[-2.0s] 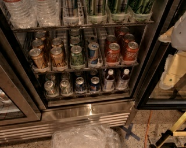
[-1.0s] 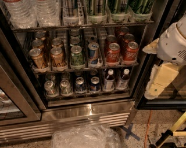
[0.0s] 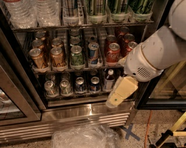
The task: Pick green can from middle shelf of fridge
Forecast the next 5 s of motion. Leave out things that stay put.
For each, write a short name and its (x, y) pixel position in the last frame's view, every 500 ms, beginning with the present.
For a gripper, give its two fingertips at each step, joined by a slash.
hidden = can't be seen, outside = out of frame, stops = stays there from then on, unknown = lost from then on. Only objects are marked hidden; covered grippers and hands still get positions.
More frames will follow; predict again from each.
robot gripper: (110, 106)/(119, 62) (94, 107)/(109, 66) (85, 110)/(101, 70) (73, 111)/(93, 72) (65, 104)/(90, 71) (62, 97)/(89, 69) (62, 99)/(89, 69) (60, 94)/(91, 69) (62, 88)/(98, 64) (65, 84)/(102, 63) (63, 84)/(101, 62)

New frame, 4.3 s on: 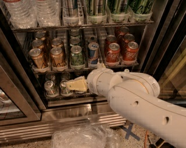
robot gripper: (65, 84)/(102, 63) (64, 84)/(102, 63) (60, 82)/(97, 61) (57, 82)/(93, 60) (60, 82)/(95, 60) (64, 81)/(98, 59) (63, 79)/(96, 59) (62, 75)/(89, 59) (63, 73)/(83, 61) (63, 72)/(85, 60) (63, 70)/(85, 58)

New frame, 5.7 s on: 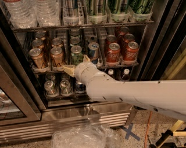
green soda can: (77, 56) (77, 56) (77, 56) (77, 56) (77, 56) (77, 56) (77, 56) (78, 55) (78, 52) (79, 51) (81, 55)
green soda can: (76, 48) (76, 48) (76, 48) (76, 48) (76, 48) (76, 48) (76, 48) (76, 48) (76, 50) (76, 52) (77, 54)
green soda can: (75, 40) (75, 40) (75, 40) (75, 40) (75, 40) (75, 40) (75, 40) (75, 40) (75, 41) (76, 43) (76, 46)
robot gripper: (62, 66)/(85, 55) (63, 64)/(85, 54) (64, 62)/(85, 53) (66, 59)/(85, 52) (68, 58)/(84, 52) (68, 58)/(84, 52) (68, 57)/(85, 51) (69, 56)/(86, 50) (69, 53)/(86, 47) (70, 52)/(87, 45) (71, 57)/(89, 49)

